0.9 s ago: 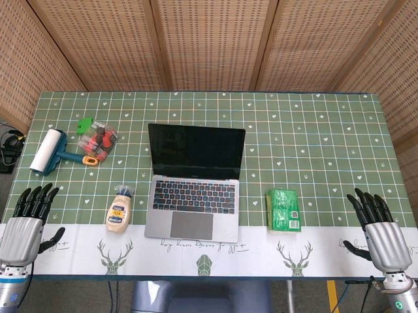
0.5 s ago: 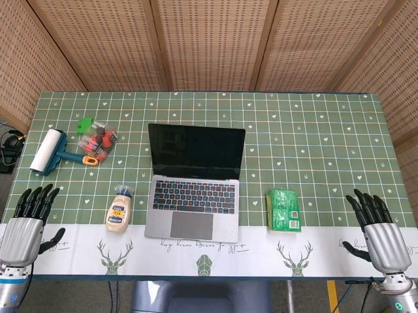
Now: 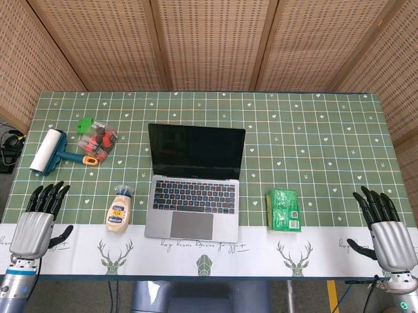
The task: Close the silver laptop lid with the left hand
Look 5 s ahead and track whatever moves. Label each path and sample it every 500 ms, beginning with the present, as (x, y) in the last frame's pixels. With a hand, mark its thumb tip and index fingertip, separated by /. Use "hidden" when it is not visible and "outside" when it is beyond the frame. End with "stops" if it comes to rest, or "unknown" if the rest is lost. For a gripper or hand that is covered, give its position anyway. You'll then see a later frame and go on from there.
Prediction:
silver laptop: (194, 183) (194, 183) (194, 183) (194, 183) (194, 183) (194, 188) (194, 195) (193, 206) stops
left robot hand: (71, 226)/(68, 186) (111, 177)/(119, 146) (153, 147)/(170, 121) (183, 138)/(199, 118) (191, 140)/(204, 125) (191, 145)/(201, 135) (187, 158)/(198, 149) (183, 178)/(195, 171) (178, 204)/(189, 199) (175, 223)/(186, 219) (175, 230)/(186, 227)
right robot hand: (348, 241)/(355, 194) (359, 234)/(370, 187) (366, 230)/(381, 183) (372, 228)/(388, 181) (374, 228)/(391, 181) (372, 229)/(389, 181) (371, 230)/(388, 183) (368, 232)/(385, 184) (367, 234)/(383, 186) stops

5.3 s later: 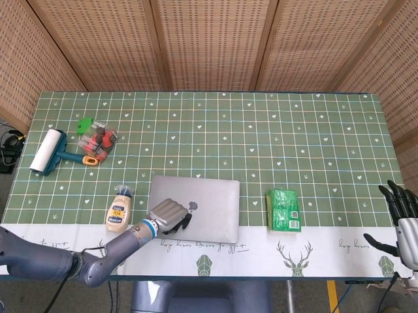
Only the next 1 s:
left robot hand: (173, 231)/(184, 228) (173, 231)/(185, 226) (152, 210)/(167, 174)
right robot hand: (365, 235)/(380, 186) (363, 236)/(377, 188) (358, 236)/(368, 188)

